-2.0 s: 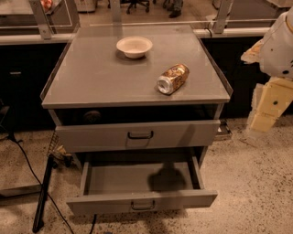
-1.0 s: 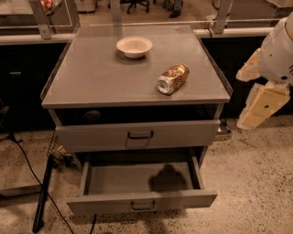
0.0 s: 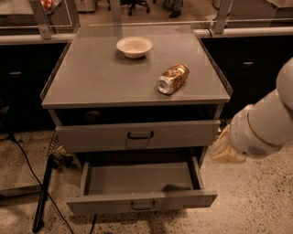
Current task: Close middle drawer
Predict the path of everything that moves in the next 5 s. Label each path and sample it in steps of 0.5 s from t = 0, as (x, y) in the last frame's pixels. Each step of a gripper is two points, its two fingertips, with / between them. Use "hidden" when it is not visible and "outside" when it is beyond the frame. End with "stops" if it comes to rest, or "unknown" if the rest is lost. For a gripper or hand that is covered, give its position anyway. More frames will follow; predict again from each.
gray drawer with black handle: (141, 184) (141, 184) (141, 184) (141, 184) (141, 184) (141, 184) (141, 184) (141, 183) (141, 179) (141, 171) (141, 164)
robot gripper: (212, 149)/(213, 158) (206, 169)/(207, 175) (200, 182)/(201, 187) (195, 193)/(196, 197) (189, 207)/(190, 211) (187, 206)/(188, 210) (183, 205)/(184, 208) (179, 202)/(180, 206) (178, 198)/(178, 202) (173, 188)/(174, 191) (169, 178)/(170, 181)

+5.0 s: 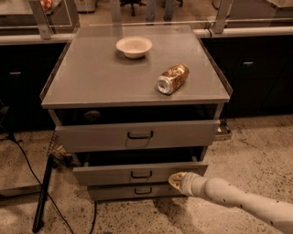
robot gripper: (169, 178)/(170, 181) (169, 177)/(170, 181) (169, 175)/(170, 178) (169, 171)/(169, 174) (170, 171)/(170, 174) (172, 170)/(172, 173) (174, 170)/(174, 172) (174, 170)/(173, 175) (177, 169)/(173, 185) (180, 169)/(173, 194) (181, 169)/(173, 197)

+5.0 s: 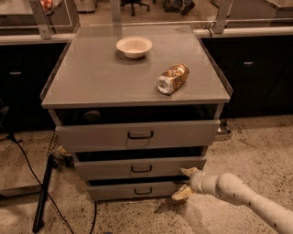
robot gripper: (181, 169)/(173, 197) (182, 168)/(173, 198) (188, 166)/(178, 199) (188, 166)/(178, 200) (189, 165)/(180, 202) (190, 169)/(190, 208) (191, 172)/(201, 214) (193, 171)/(204, 212) (194, 170)/(207, 210) (199, 171)/(210, 205) (212, 178)/(213, 194)

